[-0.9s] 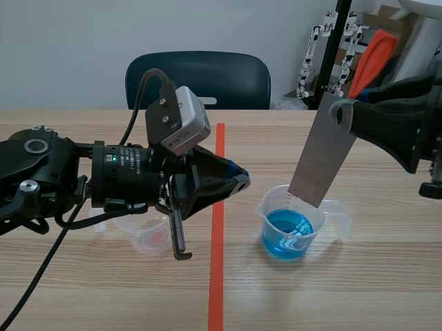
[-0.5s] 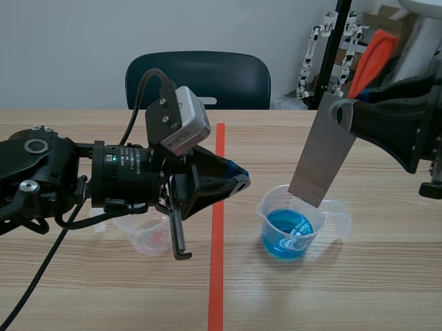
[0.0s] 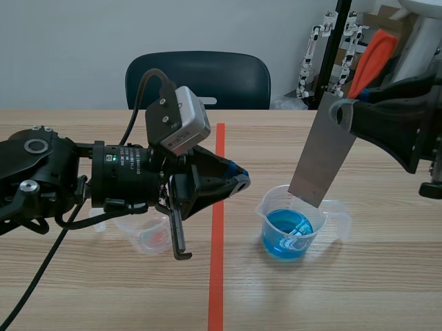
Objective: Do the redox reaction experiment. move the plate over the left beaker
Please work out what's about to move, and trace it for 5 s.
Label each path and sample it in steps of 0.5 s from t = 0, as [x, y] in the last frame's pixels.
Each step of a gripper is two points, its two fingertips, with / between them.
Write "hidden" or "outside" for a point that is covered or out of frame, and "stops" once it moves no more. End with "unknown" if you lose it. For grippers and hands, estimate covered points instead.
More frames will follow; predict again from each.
metal plate with red tab: [329, 138] [329, 140] [316, 115] [271, 102] [199, 100] [152, 112] [129, 130] [132, 134] [124, 123] [111, 99] [107, 89]
robot's left gripper: [240, 172]/[240, 172] [202, 165]/[202, 165] [114, 179]/[114, 179] [58, 219]/[58, 219] [21, 298]/[21, 298] outside/[22, 320] outside/[40, 309] outside/[42, 309] outside/[47, 310] stops
robot's right gripper: [340, 109]/[340, 108] [340, 111]/[340, 110] [338, 72]/[339, 71] [274, 71]/[275, 71] [184, 65]/[185, 64] [126, 69]/[127, 68] [124, 100]/[125, 99] [124, 102]/[126, 101] [120, 105]/[122, 105] [90, 39]/[92, 38] [91, 41]/[93, 40]

